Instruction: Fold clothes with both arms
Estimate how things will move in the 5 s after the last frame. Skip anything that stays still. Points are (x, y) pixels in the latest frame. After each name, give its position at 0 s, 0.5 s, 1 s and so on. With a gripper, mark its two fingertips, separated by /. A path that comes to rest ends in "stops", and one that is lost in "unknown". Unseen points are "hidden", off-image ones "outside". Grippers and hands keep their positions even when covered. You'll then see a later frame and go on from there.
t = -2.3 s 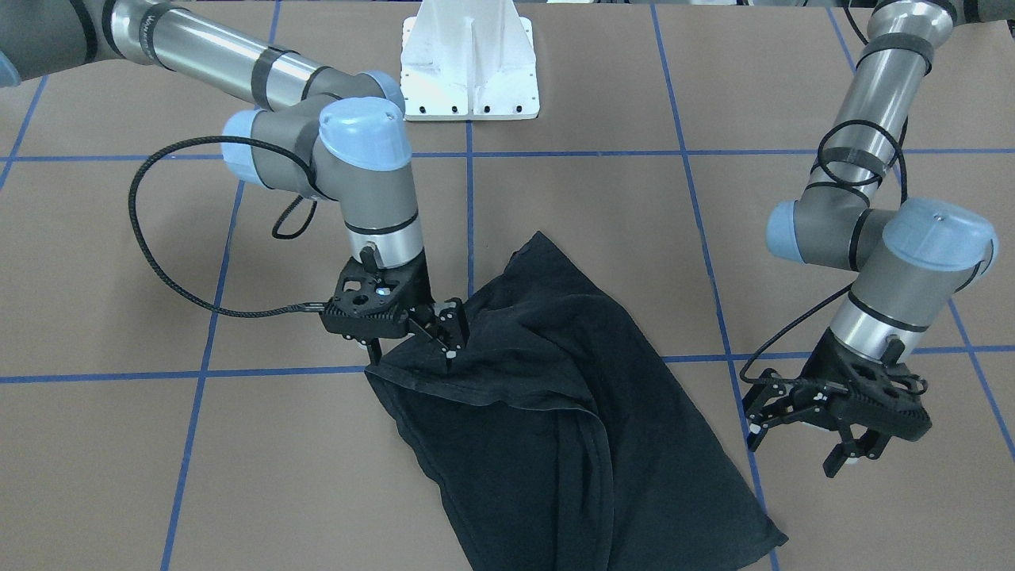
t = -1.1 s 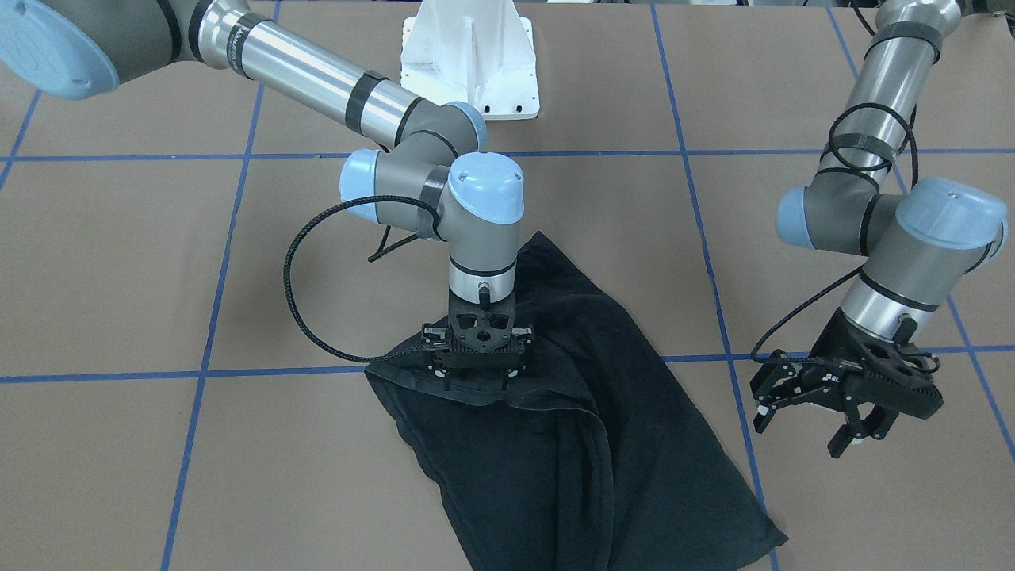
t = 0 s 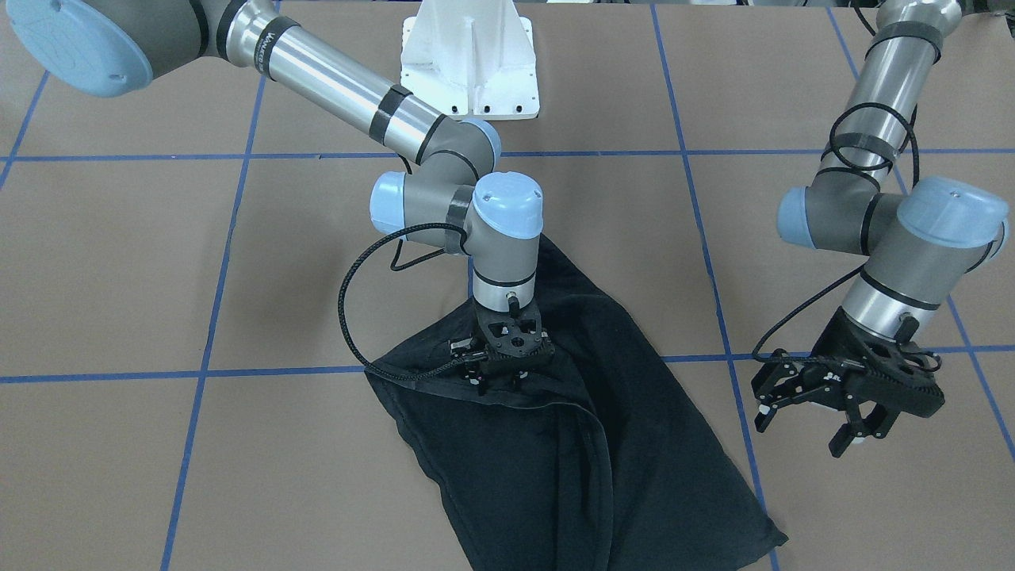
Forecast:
black garment: (569, 425) (569, 425) (569, 425) (557, 425) (532, 425) (522, 425) (522, 425) (522, 425) (522, 425) (522, 425) (518, 410)
robot's right gripper: (513, 386)/(482, 390) (502, 388)/(496, 389) (474, 390)/(473, 390) (389, 381)/(388, 381) (353, 341)/(352, 341) (365, 327)/(349, 327) (400, 337)/(345, 333) (401, 349)/(349, 337) (406, 365)/(364, 351) (391, 360)/(386, 358) (405, 315)/(403, 315)

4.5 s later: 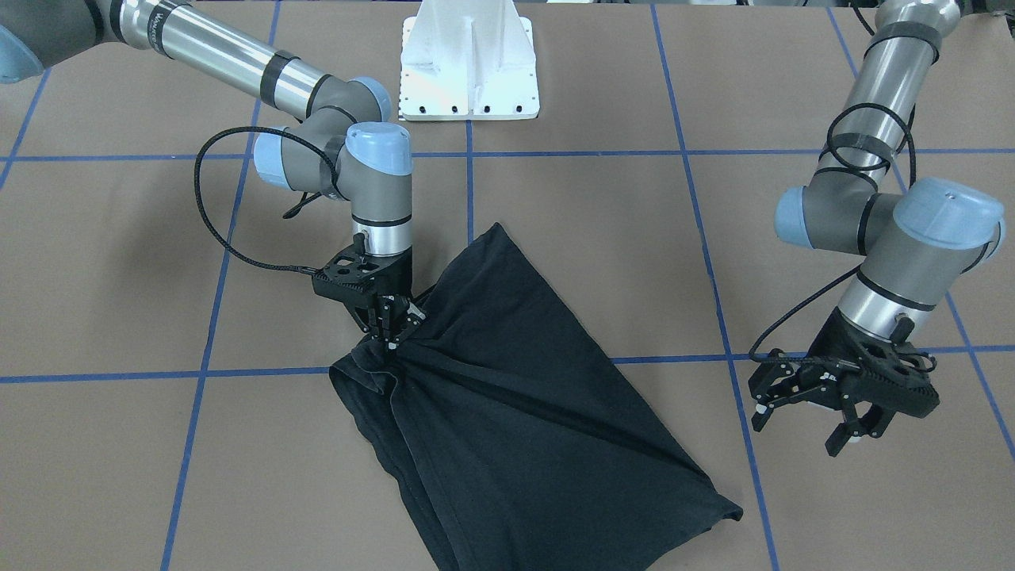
black garment: (522, 425) (517, 408) (512, 392) (508, 375) stops
robot's left gripper: (825, 451)/(756, 428) (825, 451)/(756, 428) (825, 451)/(757, 428) (825, 451)/(756, 427) (793, 422)/(727, 398) (667, 293)/(616, 266) (631, 230)/(586, 214) (607, 203)/(565, 196) (588, 195)/(553, 191) (580, 196)/(550, 193) (569, 201)/(568, 201)
robot's right gripper: (390, 358)/(387, 357) (407, 308)/(405, 308) (441, 252)/(439, 251) (451, 236)/(438, 233) (406, 214)/(349, 208) (367, 218)/(306, 221) (345, 216)/(284, 221) (345, 216)/(284, 221) (348, 215)/(286, 221) (348, 215)/(287, 220) (359, 219)/(299, 223)

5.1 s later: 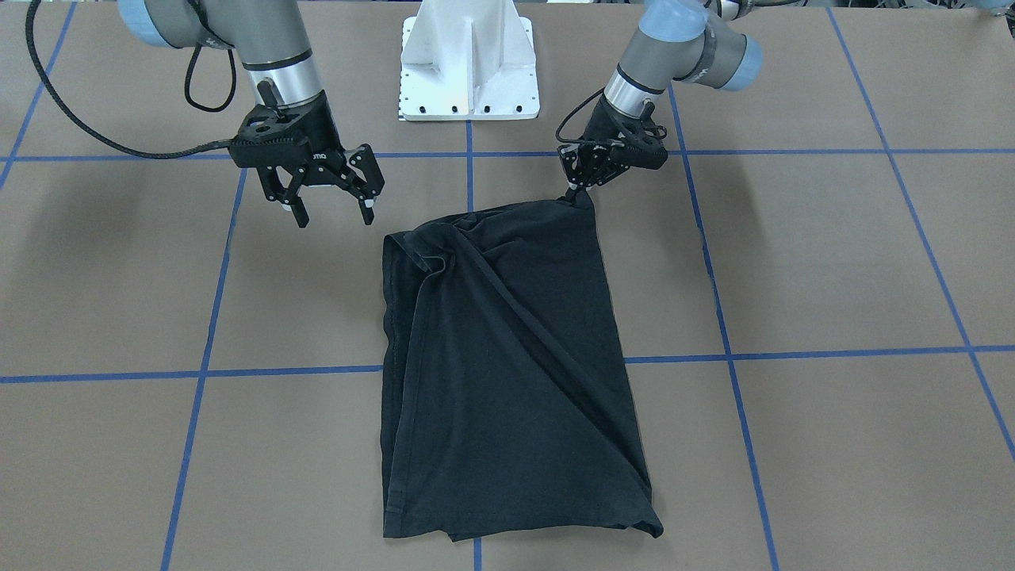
black garment: (507, 374) (507, 374) (507, 374) (507, 374) (508, 375) (508, 375) (509, 376) (504, 369) (497, 358) (478, 303) (464, 269)
robot's left gripper: (570, 201)/(569, 201) (570, 197)/(568, 197) (568, 197)/(567, 197) (568, 197)/(567, 197) (568, 197)/(567, 197) (568, 197)/(567, 197) (568, 197)/(567, 197) (566, 196)/(565, 196) (556, 171)/(555, 171) (537, 110)/(536, 109) (534, 123)/(532, 123)
robot's right gripper: (368, 222)/(308, 226) (416, 243)/(366, 235) (451, 247)/(411, 232) (469, 250)/(430, 230) (477, 248)/(438, 228) (486, 251)/(449, 230) (482, 249)/(466, 241) (469, 250)/(465, 247) (448, 235)/(443, 233) (435, 149)/(430, 147) (423, 148)/(418, 147)

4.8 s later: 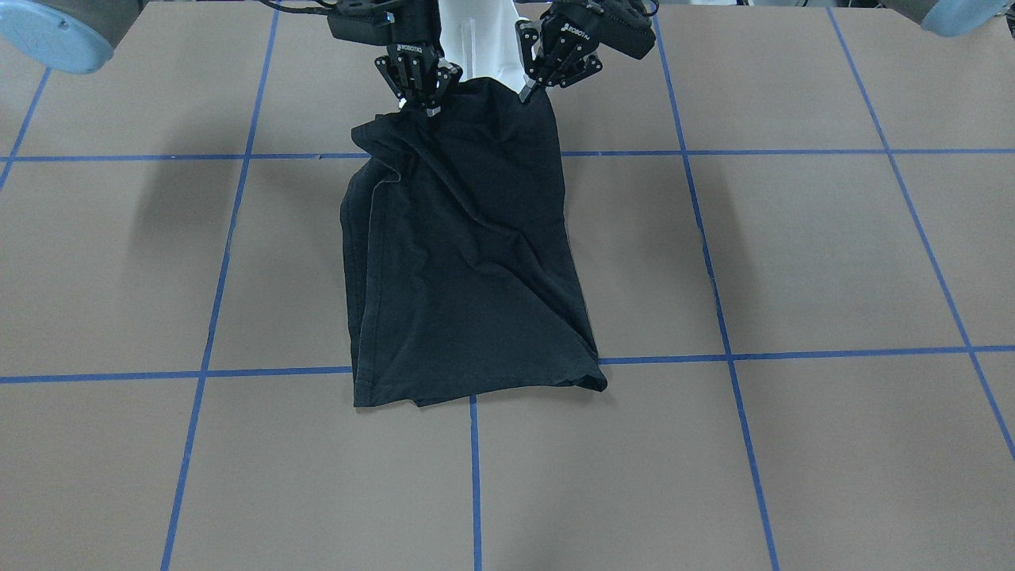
black garment: (463, 257) (467, 292) (471, 326) (467, 344) (468, 354) (470, 362) (472, 370) stops
robot's left gripper: (526, 106)/(525, 106) (548, 173)/(546, 173) (557, 273)/(555, 273) (585, 357)/(584, 357) (602, 366)/(567, 363) (627, 347)/(564, 337) (678, 319)/(611, 305) (792, 258)/(718, 243) (896, 253)/(825, 245) outside outside
robot's right gripper: (429, 133)/(424, 132) (426, 190)/(420, 189) (442, 293)/(436, 291) (448, 372)/(441, 370) (450, 393)/(405, 380) (446, 396)/(381, 381) (356, 383)/(286, 374) (124, 316)/(35, 317) outside outside outside

